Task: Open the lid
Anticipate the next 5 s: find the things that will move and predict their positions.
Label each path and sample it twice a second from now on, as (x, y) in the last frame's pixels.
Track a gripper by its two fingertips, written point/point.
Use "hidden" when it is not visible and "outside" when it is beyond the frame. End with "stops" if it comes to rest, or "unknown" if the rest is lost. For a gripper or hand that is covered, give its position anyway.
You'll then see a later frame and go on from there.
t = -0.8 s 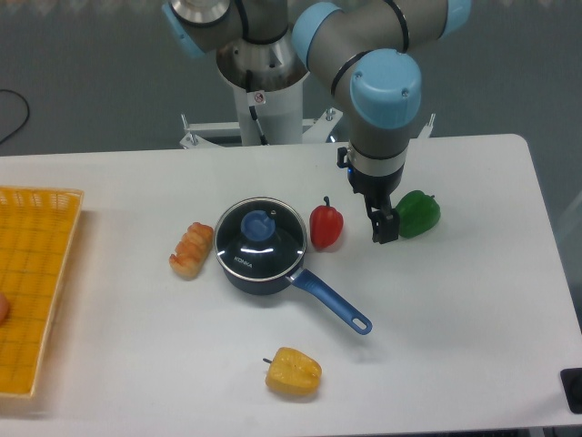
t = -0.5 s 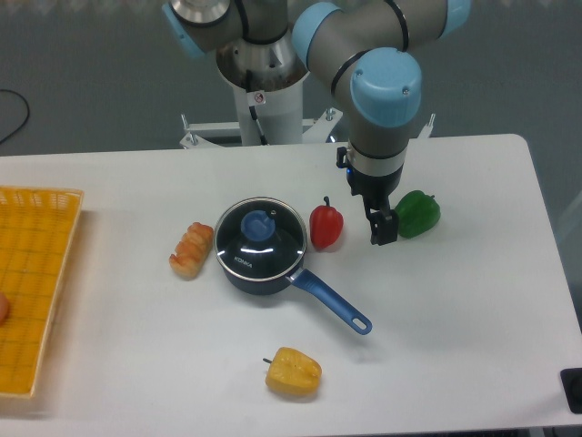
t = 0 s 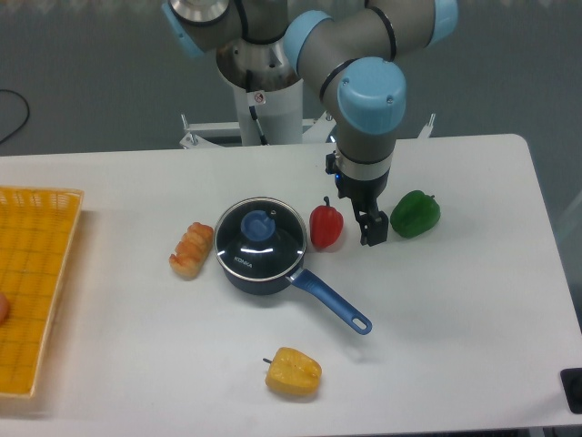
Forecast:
gripper: (366, 236)/(344, 193) (360, 232)/(334, 191) (302, 239)/(270, 205) (282, 229)/(252, 195) (274, 229)/(242, 196) (273, 237)/(243, 204) (272, 238)/(243, 205) (271, 238)/(245, 209) (270, 237)/(248, 212) stops

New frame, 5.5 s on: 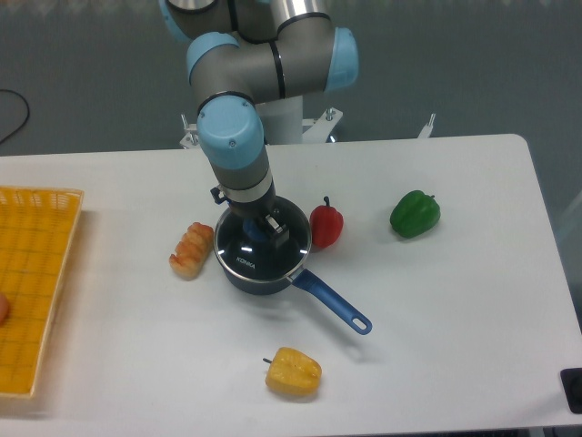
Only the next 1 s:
glass lid with blue knob: (263, 239) (268, 256) (273, 270)
gripper: (270, 232)/(253, 213) (270, 253)/(253, 233) (283, 263)/(268, 243)

